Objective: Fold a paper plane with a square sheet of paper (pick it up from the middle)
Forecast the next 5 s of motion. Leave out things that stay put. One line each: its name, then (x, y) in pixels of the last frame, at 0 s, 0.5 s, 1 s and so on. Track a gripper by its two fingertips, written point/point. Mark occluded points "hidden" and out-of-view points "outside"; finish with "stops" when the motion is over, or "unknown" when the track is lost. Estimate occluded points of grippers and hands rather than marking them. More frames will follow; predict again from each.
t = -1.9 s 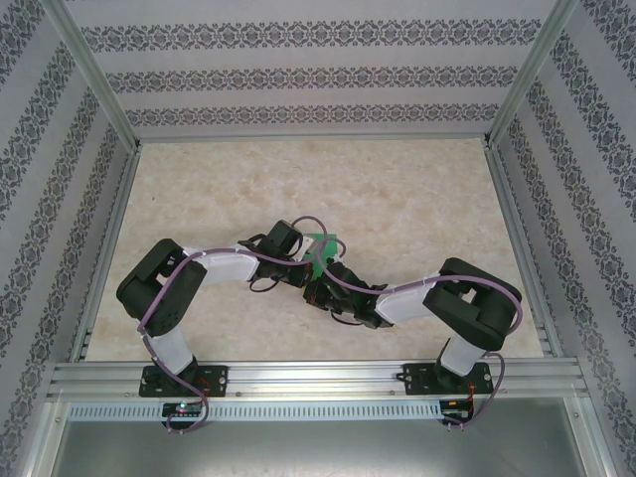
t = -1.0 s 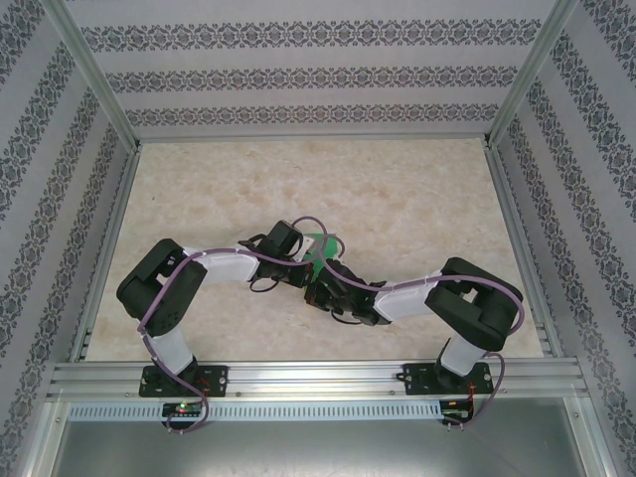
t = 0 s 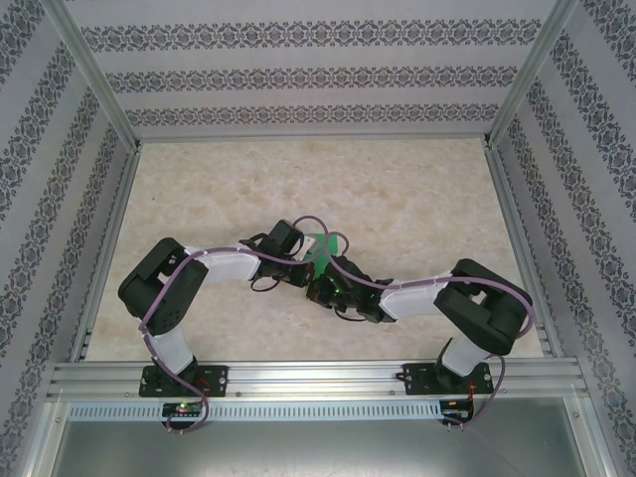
robot's left gripper: (310, 279)/(311, 280) (310, 279)/(311, 279) (311, 279)/(311, 279) (310, 279)/(311, 279) (310, 279)/(311, 279) (310, 279)/(311, 279) (310, 279)/(311, 279) (310, 279)/(311, 279) (287, 265)/(297, 266) (309, 270)/(310, 270) (310, 276)/(310, 276)
robot's right gripper: (308, 293)/(308, 293) (317, 288)/(317, 288) (315, 288)/(315, 288) (312, 288)/(312, 288) (313, 289)/(313, 289) (322, 277)/(322, 277) (323, 274)/(323, 274) (320, 267)/(320, 267) stops

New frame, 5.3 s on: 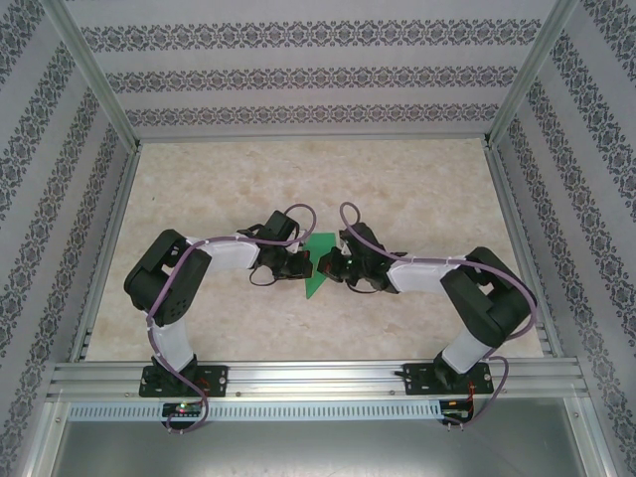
robot's left gripper: (310, 276)/(310, 276) (310, 276)/(310, 276) (310, 276)/(310, 276) (310, 276)/(310, 275) (310, 275)/(310, 275) (309, 275)/(310, 275) (309, 275)/(310, 275) (313, 254)/(315, 254) (312, 259)/(313, 259) (309, 263)/(310, 263) (307, 255)/(309, 255)
robot's right gripper: (317, 269)/(317, 269) (314, 279)/(314, 279) (312, 280)/(312, 280) (313, 290)/(313, 290) (308, 290)/(308, 290) (305, 292)/(305, 292) (309, 287)/(310, 288) (341, 255)/(348, 260) (331, 258)/(338, 263) stops

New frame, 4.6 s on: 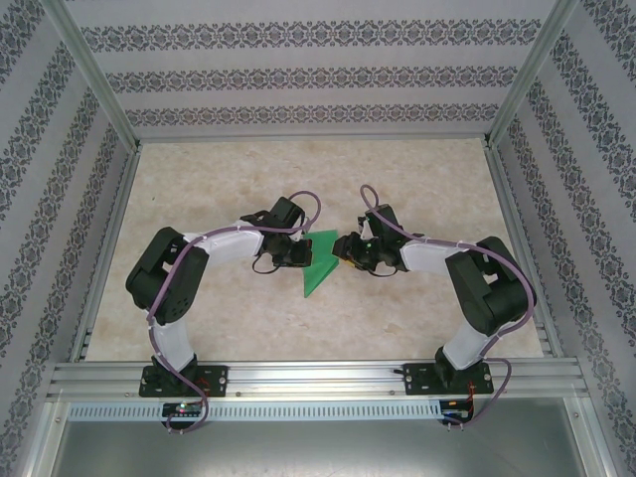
robot's left gripper: (308, 264)/(308, 264) (308, 254)/(310, 254) (311, 263)/(312, 263) (306, 268)/(306, 268) (306, 268)/(307, 268) (306, 268)/(307, 268) (304, 270)/(307, 270) (304, 278)/(315, 280) (296, 280)/(308, 283) (295, 287)/(307, 292) (294, 284)/(301, 287)
robot's right gripper: (332, 253)/(340, 259) (329, 255)/(337, 261) (323, 253)/(331, 258) (321, 255)/(329, 260) (322, 256)/(331, 261) (317, 252)/(325, 257) (320, 260)/(322, 261) (316, 265)/(316, 265) stops

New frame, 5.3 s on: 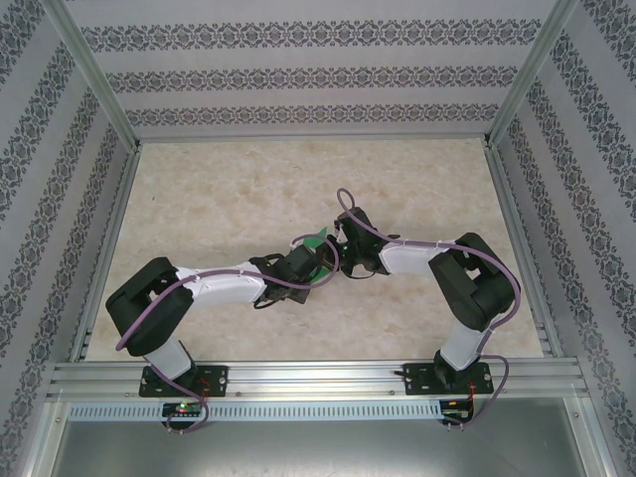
robot's left gripper: (295, 284)/(299, 285) (288, 279)/(300, 283) (293, 280)/(303, 284) (294, 281)/(299, 283) (293, 279)/(295, 279) (291, 283)/(291, 283) (298, 280)/(299, 280) (302, 280)/(302, 280) (303, 277)/(303, 277) stops
robot's right gripper: (313, 261)/(313, 261) (312, 261)/(313, 261) (312, 261)/(313, 261) (311, 260)/(313, 262) (311, 253)/(318, 258) (321, 238)/(330, 244) (315, 253)/(319, 256) (308, 252)/(311, 254) stops

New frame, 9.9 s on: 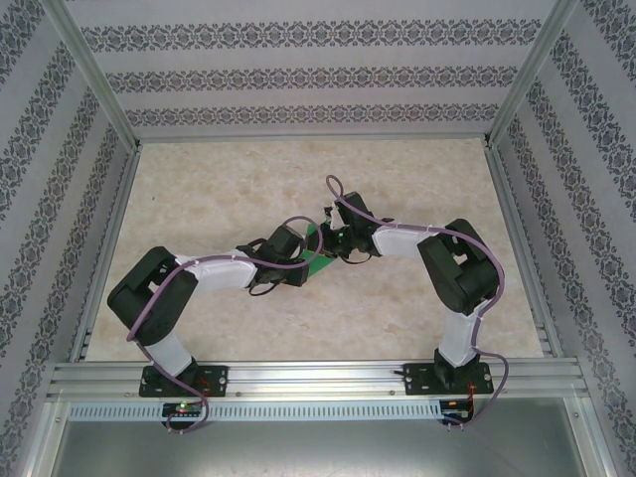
robot's left gripper: (297, 273)/(303, 274) (301, 273)/(302, 273) (309, 276)/(310, 276) (312, 278)/(312, 278) (309, 279)/(309, 279) (306, 281)/(306, 281) (304, 281)/(304, 281) (302, 279)/(305, 279) (303, 279)/(303, 279) (301, 279)/(305, 279) (299, 269)/(301, 269)

